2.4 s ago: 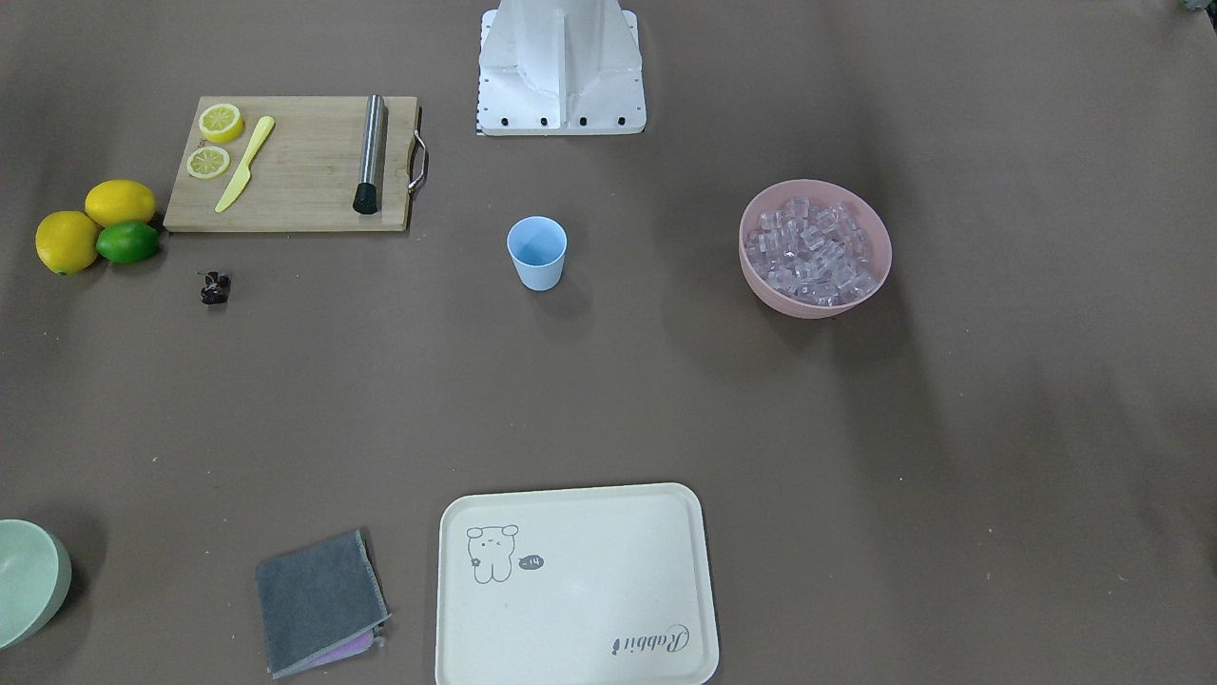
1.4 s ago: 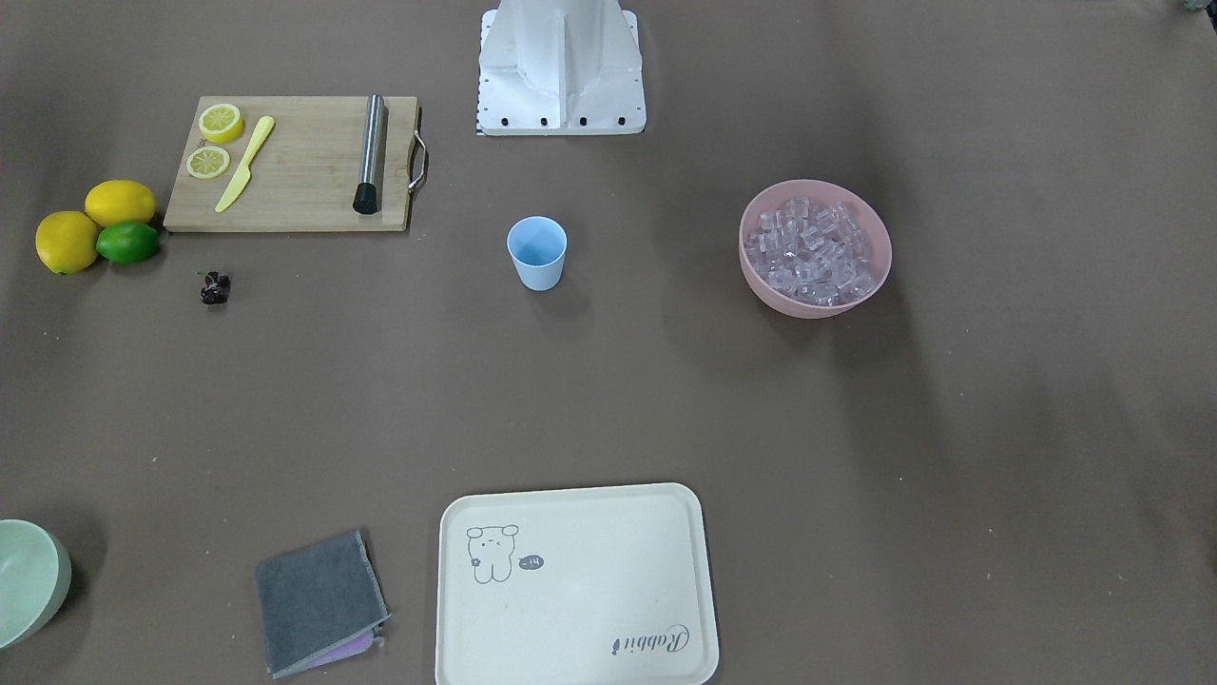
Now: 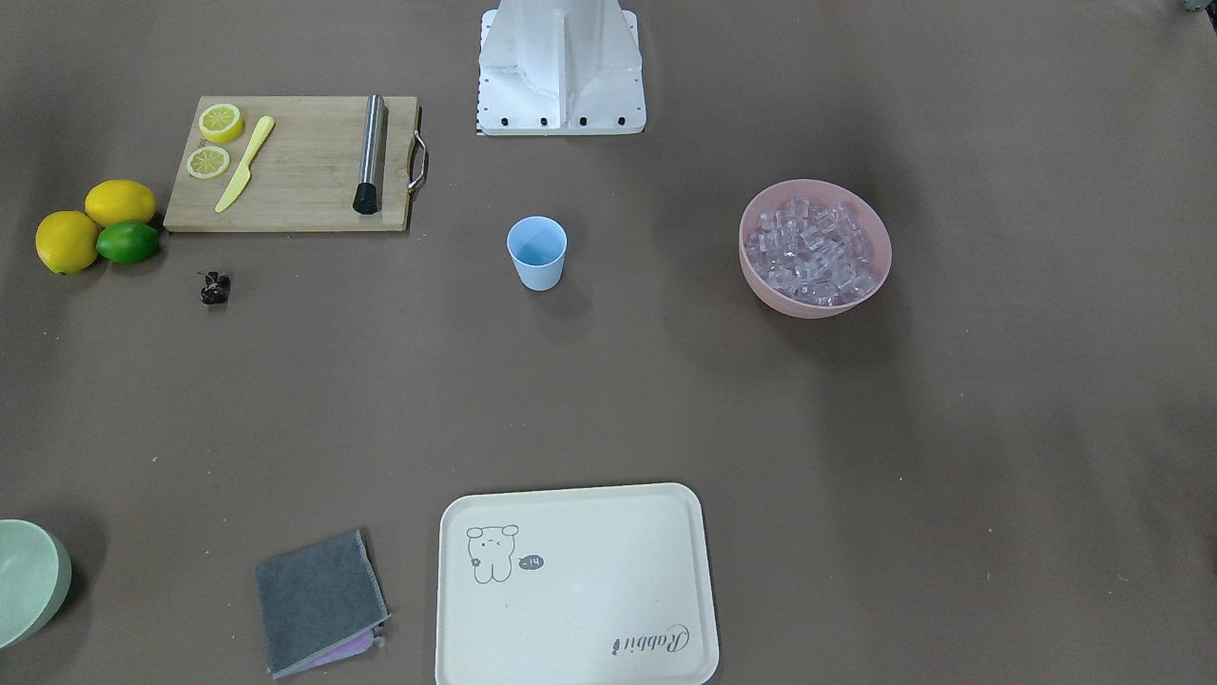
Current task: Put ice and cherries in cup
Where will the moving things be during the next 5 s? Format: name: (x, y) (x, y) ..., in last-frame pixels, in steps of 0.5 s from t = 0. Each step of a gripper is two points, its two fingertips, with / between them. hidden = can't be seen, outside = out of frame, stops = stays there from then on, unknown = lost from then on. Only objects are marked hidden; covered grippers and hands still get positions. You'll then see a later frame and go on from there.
robot's left gripper: outside outside (1129, 248)/(1058, 211) (963, 252)/(900, 211) (871, 259)/(815, 220) (846, 246)/(802, 213) (851, 236)/(814, 209) (854, 233)/(819, 207) (852, 233)/(819, 209) (848, 232)/(822, 214) (844, 231)/(827, 219)

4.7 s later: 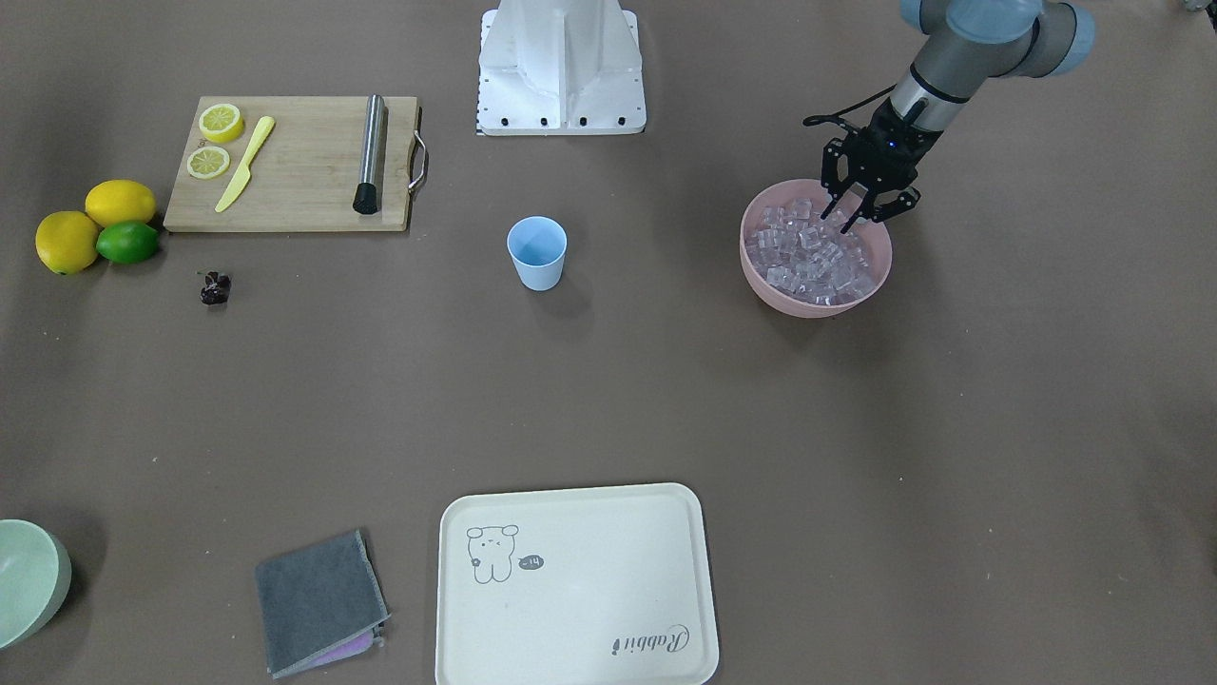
clear ice cube: (835, 221) (819, 219) (803, 218) (749, 216) (659, 215) (569, 213) (536, 214) (538, 223) (549, 236) hidden hidden
robot's left gripper: (843, 230)/(826, 218) (844, 231)/(828, 219) (831, 226)/(815, 213) (754, 239)/(736, 226) (651, 247)/(632, 237) (567, 227)/(548, 218) (536, 220)/(516, 211) (552, 238)/(533, 230) (558, 243)/(539, 236) (573, 242)/(527, 226) (615, 214)/(553, 189)

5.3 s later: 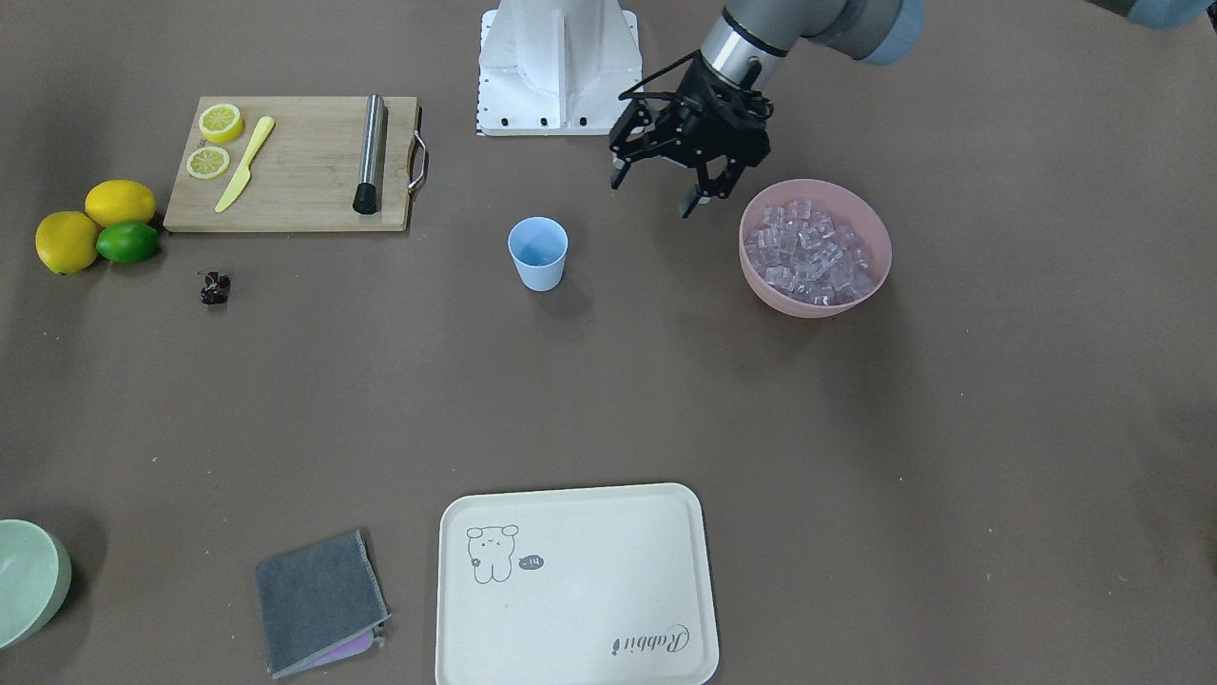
robot's left gripper: (678, 214)/(615, 187) (834, 233)/(772, 202) (864, 239)/(803, 211) (852, 249)/(792, 223) (854, 252)/(794, 226) (856, 257)/(797, 232) (845, 259)/(789, 235) (830, 260)/(789, 242) (826, 259)/(788, 241) stops

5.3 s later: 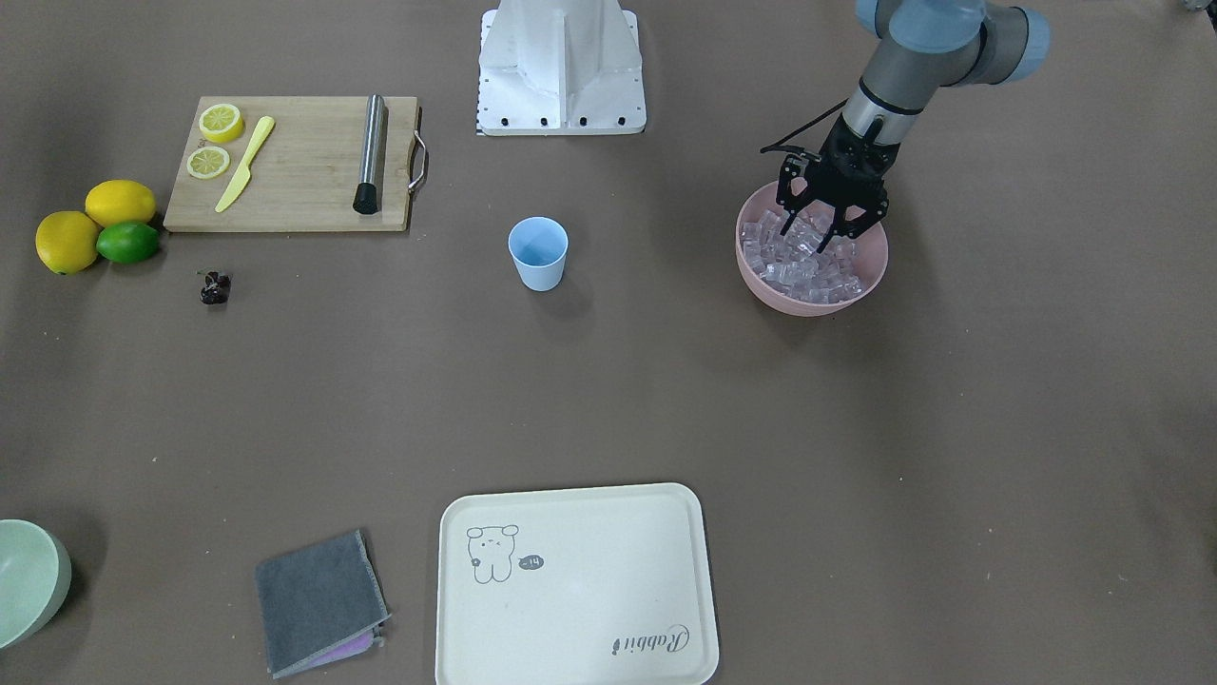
clear ice cube: (802, 240) (754, 237) (705, 234) (648, 232) (582, 230) (542, 219) (535, 221) (538, 228) (541, 236) (542, 243) (543, 249)
robot's left gripper: (817, 249)/(786, 234) (808, 242)/(777, 225) (745, 238)/(715, 222) (656, 242)/(625, 226) (591, 243)/(560, 227) (550, 227)/(518, 212) (543, 235)/(511, 220) (550, 242)/(517, 227) (562, 244)/(527, 230) (578, 243)/(521, 218) (603, 227)/(542, 201)

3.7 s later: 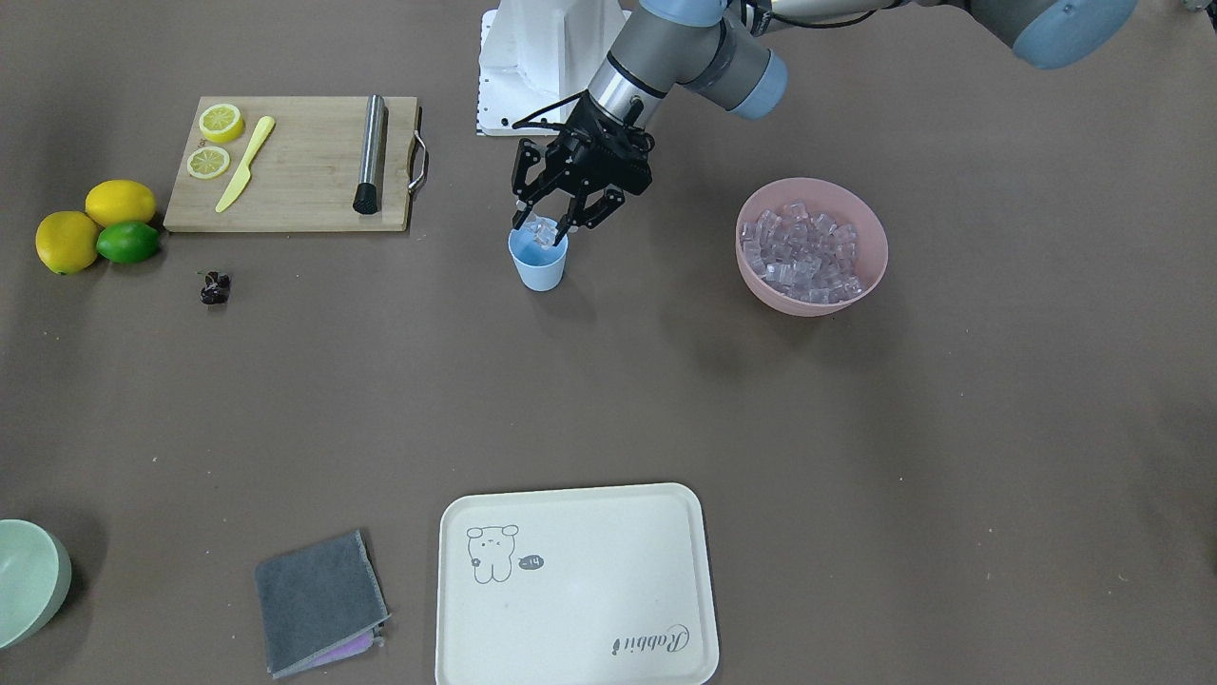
robot's left gripper: (551, 242)/(519, 227) (573, 245)/(525, 225) (578, 240)/(519, 213) (659, 210)/(594, 189) (903, 184)/(824, 172) (1203, 176)/(1112, 158) outside outside stops
robot's right gripper: outside outside outside outside outside (31, 279)/outside (166, 273)/(84, 281) (217, 270)/(143, 279) (231, 276)/(164, 283) (236, 279)/(190, 282) (222, 279)/(215, 279)

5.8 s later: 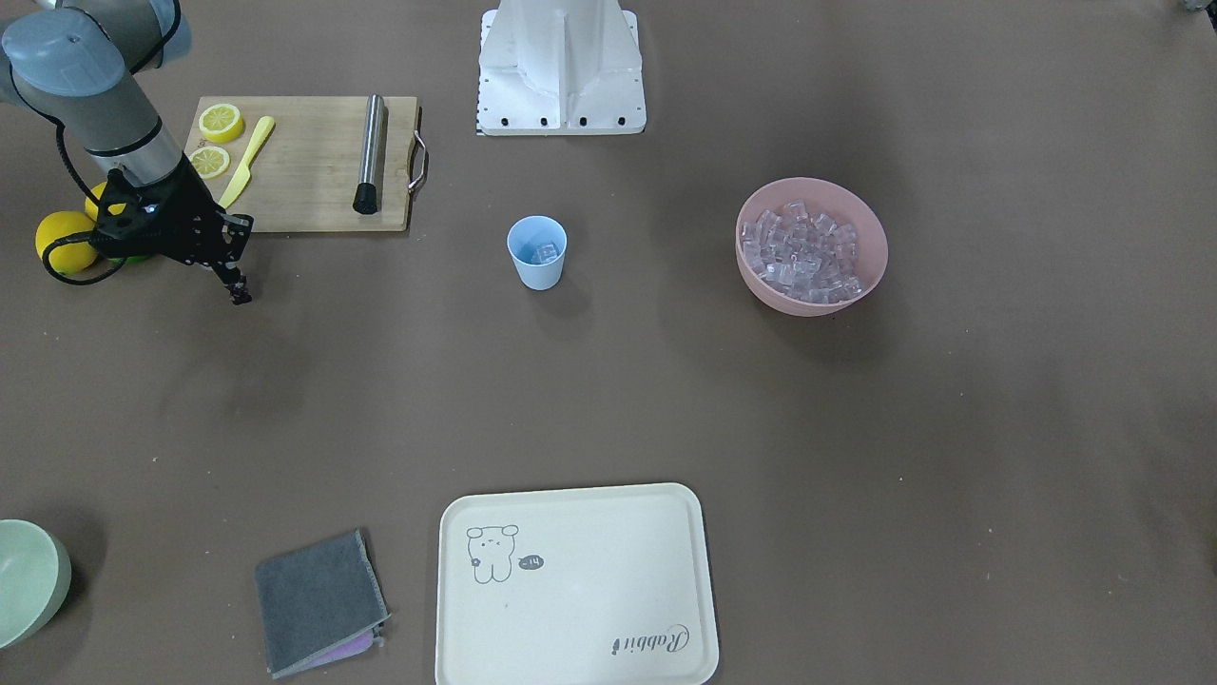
dark cherries: (238, 289) (337, 262) (437, 236) (537, 209) (538, 237) (534, 259) stops
robot's right gripper: (234, 279)/(232, 279) (349, 281)/(347, 282) (487, 217)/(485, 217) (537, 192)/(535, 193) (560, 174)/(520, 193) (561, 164)/(497, 194) (498, 186)/(431, 212) (404, 223)/(335, 250) (250, 256)/(173, 286) outside outside

